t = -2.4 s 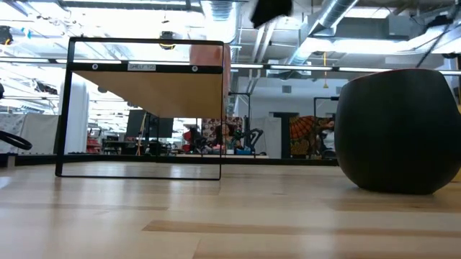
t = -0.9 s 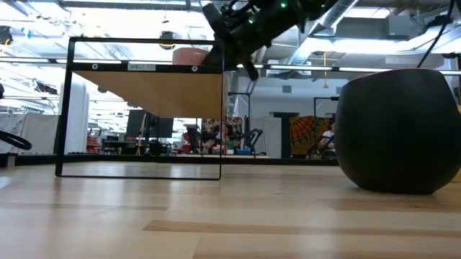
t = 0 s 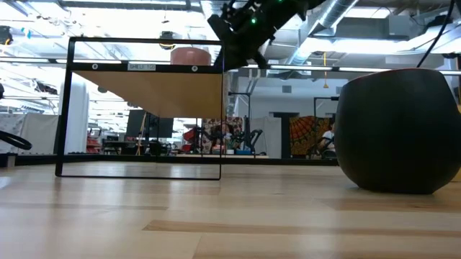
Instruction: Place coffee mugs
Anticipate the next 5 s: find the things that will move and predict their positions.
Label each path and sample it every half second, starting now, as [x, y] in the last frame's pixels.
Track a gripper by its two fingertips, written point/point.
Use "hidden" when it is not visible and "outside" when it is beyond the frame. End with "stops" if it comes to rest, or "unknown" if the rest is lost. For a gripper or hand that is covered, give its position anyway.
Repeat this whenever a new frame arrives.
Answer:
pink mug: [190, 72] [181, 72] [178, 72] [178, 72] [178, 72] [176, 72] [170, 73] [163, 75] stops
robot's right gripper: [212, 73]/[212, 73] [203, 60]/[203, 60] [199, 53]/[199, 53] [210, 48]/[210, 48] [244, 44]/[244, 44] [197, 69]/[197, 69] [174, 73]/[174, 73] [179, 73]/[179, 73] [275, 73]/[275, 74] [386, 74]/[388, 76] [434, 116]/[442, 119]

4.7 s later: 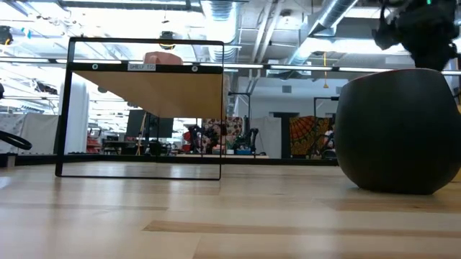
yellow mug: [441, 140] [441, 140] [384, 95] [317, 66] [268, 68] [220, 69] [216, 70] [212, 70] stops
robot's right gripper: [421, 88]/[425, 91] [434, 130]/[443, 131] [405, 109]/[406, 109] [282, 27]/[283, 28] [233, 48]/[234, 49] [231, 61]/[233, 62] [223, 59]/[226, 61] [220, 58]/[229, 63] [260, 31]/[264, 38] [317, 22]/[322, 37] outside/[329, 22]

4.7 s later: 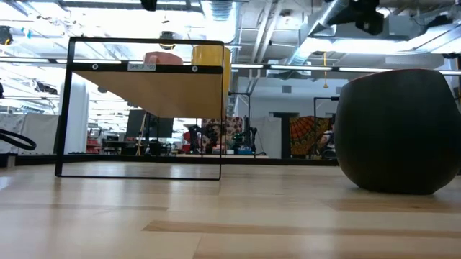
black round mug: [400, 131] [400, 131] [400, 130] [401, 129] [375, 113] [308, 66] [241, 19] [210, 26] [203, 37] [197, 39] [196, 39]
robot's right gripper: [325, 3]/[327, 25] outside/[330, 12] [398, 83]/[385, 102] [399, 92]/[385, 109] [373, 76]/[365, 89] [380, 130]/[374, 131] outside [217, 42]/[219, 43] [213, 45]/[217, 48] [203, 26]/[212, 36] [266, 16]/[269, 25]

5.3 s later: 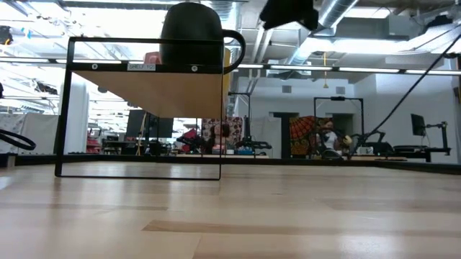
black round mug: [196, 39] [182, 39] [169, 39] [155, 39] [147, 39] [139, 40] [133, 40] stops
robot's right gripper: [264, 19]/[267, 29] [234, 49]/[234, 49] [224, 48]/[224, 48] [189, 47]/[189, 47] [161, 41]/[161, 42] [247, 34]/[247, 34] outside outside outside [454, 51]/[454, 53] [269, 19]/[270, 20]

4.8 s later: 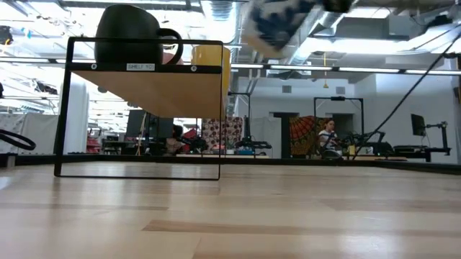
black round mug: [133, 40] [133, 40] [128, 40] [126, 40] [126, 40] [126, 40] [126, 40] [124, 40] stops
blue and white floral mug: [279, 17] [233, 37] [224, 40] [207, 45] [203, 44] [202, 44] [202, 44] [200, 45] stops
robot's right gripper: [306, 14]/[306, 16] [250, 33]/[251, 34] [242, 36]/[243, 37] [222, 25]/[229, 35] [200, 8]/[207, 19] [253, 9]/[254, 16] [232, 39]/[233, 40] [218, 27]/[218, 27] [257, 37]/[257, 38] [298, 19]/[298, 19] [301, 15]/[301, 15]

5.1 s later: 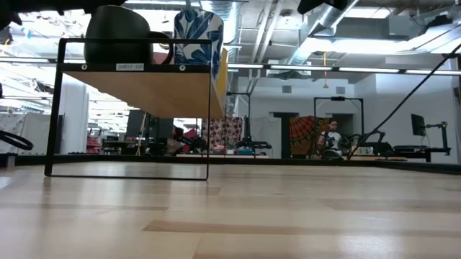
pink mug: [160, 75] [160, 75] [160, 75] [160, 75] [160, 75] [160, 75] [161, 75] [167, 75] [175, 76] [180, 77] [181, 77]
yellow mug: [208, 70] [208, 70] [208, 70] [208, 70] [208, 70] [209, 70] [210, 71] [215, 72] hidden [229, 75] [229, 75]
black round mug: [122, 40] [122, 40] [122, 40] [122, 40] [122, 40] [122, 40] [124, 40] [134, 41] [151, 42] [165, 42] [167, 42]
blue and white floral mug: [197, 47] [197, 47] [197, 47] [197, 47] [197, 47] [198, 47] [200, 48] [210, 50] [225, 53] [239, 54] [242, 55]
wooden shelf with black metal frame: [138, 106] [138, 106] [138, 106] [138, 106] [138, 106] [139, 106] [142, 106] [154, 106] [176, 107] [188, 107] [189, 107]
robot's left gripper: outside [126, 5]/[126, 5] [119, 15]/[119, 15] [124, 47]/[124, 47] [119, 84]/[119, 84] [105, 95]/[105, 95] [98, 88]/[98, 88] [108, 87]/[108, 87] [125, 85]/[125, 85] [139, 73]/[139, 73] [132, 78]/[132, 78]

